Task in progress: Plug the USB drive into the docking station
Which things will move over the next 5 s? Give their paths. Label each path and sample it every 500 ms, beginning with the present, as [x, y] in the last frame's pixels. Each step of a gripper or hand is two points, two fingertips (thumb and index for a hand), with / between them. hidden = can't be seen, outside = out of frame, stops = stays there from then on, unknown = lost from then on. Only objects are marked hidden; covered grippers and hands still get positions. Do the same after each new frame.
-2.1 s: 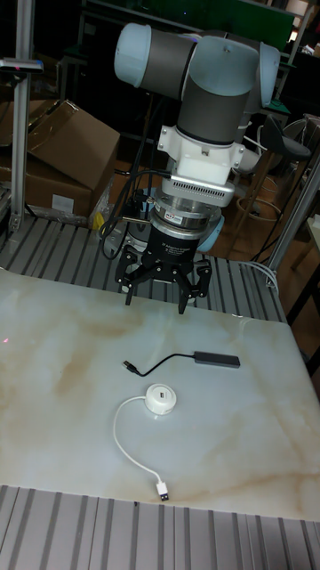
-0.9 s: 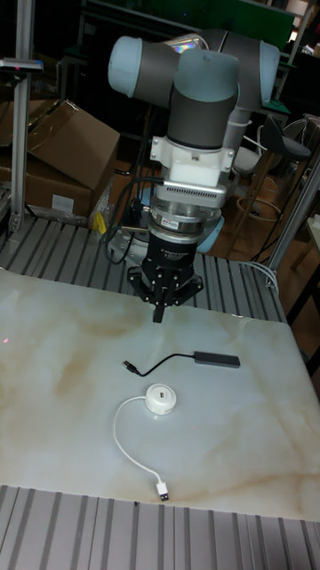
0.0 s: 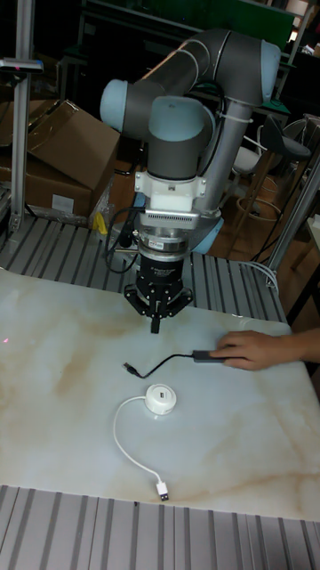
dark grey USB adapter with black cable: [191, 360] [146, 323] [146, 325] [144, 326] [139, 339] [137, 346] [137, 352] [138, 357] [139, 363] [141, 364] [148, 361]
black two-finger gripper: [153, 333]/[157, 333] [147, 344]/[151, 344] [141, 344]/[145, 344] [137, 332]/[141, 332] [131, 327]/[135, 327] [111, 318]/[115, 318] [94, 312]/[98, 312] [88, 312]/[91, 313] [81, 313]/[85, 314] [90, 339]/[94, 340] [100, 365]/[104, 365]
human hand: [225, 363]/[210, 354] [171, 345]/[160, 327] [171, 348]/[157, 329] [172, 349]/[158, 331] [175, 354]/[159, 339] [177, 357]/[160, 344] [178, 357]/[161, 346] [178, 356]/[162, 346] [178, 356]/[163, 345] [178, 350]/[164, 344] [180, 344]/[167, 342]

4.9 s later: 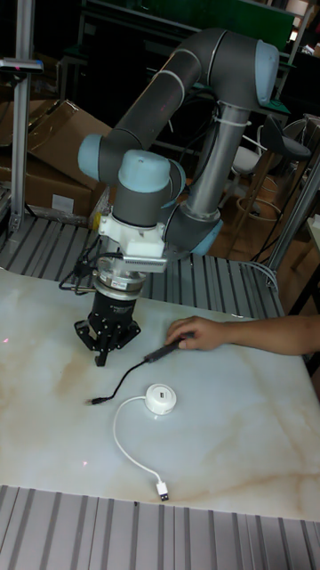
dark grey USB adapter with black cable: [143, 365] [167, 348] [190, 332] [203, 324] [199, 330] [195, 336] [175, 336] [154, 336] [157, 323] [160, 312] [161, 304]
black two-finger gripper: [98, 365]/[102, 366] [104, 364]/[108, 365] [109, 363]/[113, 364] [114, 359]/[118, 360] [119, 350]/[123, 351] [123, 342]/[127, 342] [122, 339]/[130, 340] [121, 337]/[132, 338] [117, 338]/[132, 340] [118, 341]/[135, 343] [123, 344]/[140, 346]
human hand: [179, 345]/[166, 344] [184, 340]/[172, 336] [188, 335]/[178, 329] [189, 329]/[181, 324] [186, 320]/[180, 323] [183, 312]/[178, 322] [179, 307]/[174, 308] [174, 302]/[169, 295] [177, 290]/[169, 283] [177, 277]/[169, 273] [176, 269]/[169, 268]

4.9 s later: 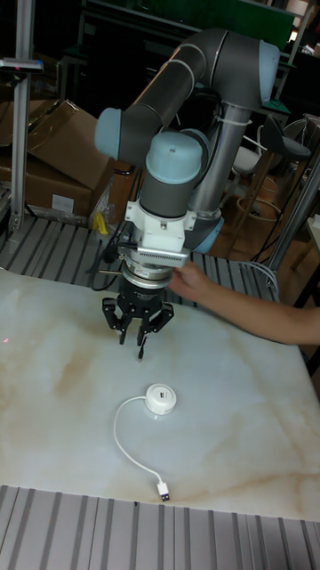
dark grey USB adapter with black cable: [161, 305] [161, 304] [161, 304] [163, 304] [162, 304] [163, 308] [166, 323] [168, 335] [160, 333] [161, 334] [163, 337]
black two-finger gripper: [121, 344]/[139, 345] [129, 347]/[146, 349] [135, 350]/[152, 352] [137, 352]/[151, 355] [138, 354]/[148, 356] [138, 355]/[145, 357] [136, 359]/[143, 361] [132, 362]/[140, 364] [124, 358]/[131, 359] [130, 362]/[138, 363] [140, 368]/[148, 370]
human hand: [175, 269]/[169, 267] [178, 270]/[171, 268] [181, 270]/[173, 268] [182, 271]/[173, 269] [181, 271]/[173, 269] [181, 277]/[174, 274] [184, 306]/[177, 301] [189, 332]/[182, 325] [202, 343]/[193, 338] [223, 378]/[216, 373] [247, 419]/[243, 412]

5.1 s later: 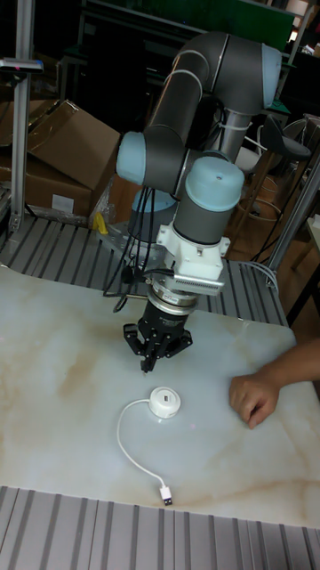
dark grey USB adapter with black cable: [163, 338] [166, 342] [169, 347] [171, 349] stops
black two-finger gripper: [142, 370]/[150, 371] [151, 378]/[158, 379] [159, 385]/[167, 387] [164, 391]/[172, 392] [165, 393]/[172, 394] [165, 395]/[173, 396] [166, 396]/[173, 398] [167, 397]/[174, 399] [166, 397]/[174, 398] stops

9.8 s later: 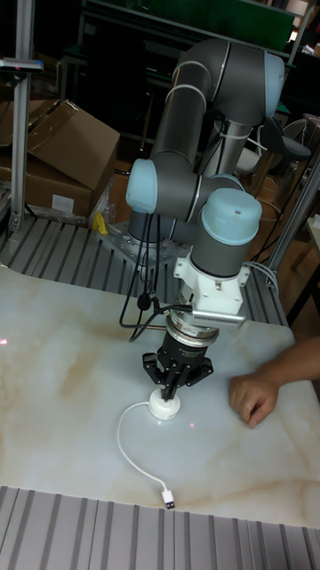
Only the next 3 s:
black two-finger gripper: [163, 398]/[170, 399] [162, 400]/[170, 402] [158, 395]/[178, 396] [156, 374]/[170, 375] [154, 355]/[162, 356] [118, 341]/[123, 342] [104, 335]/[107, 336]

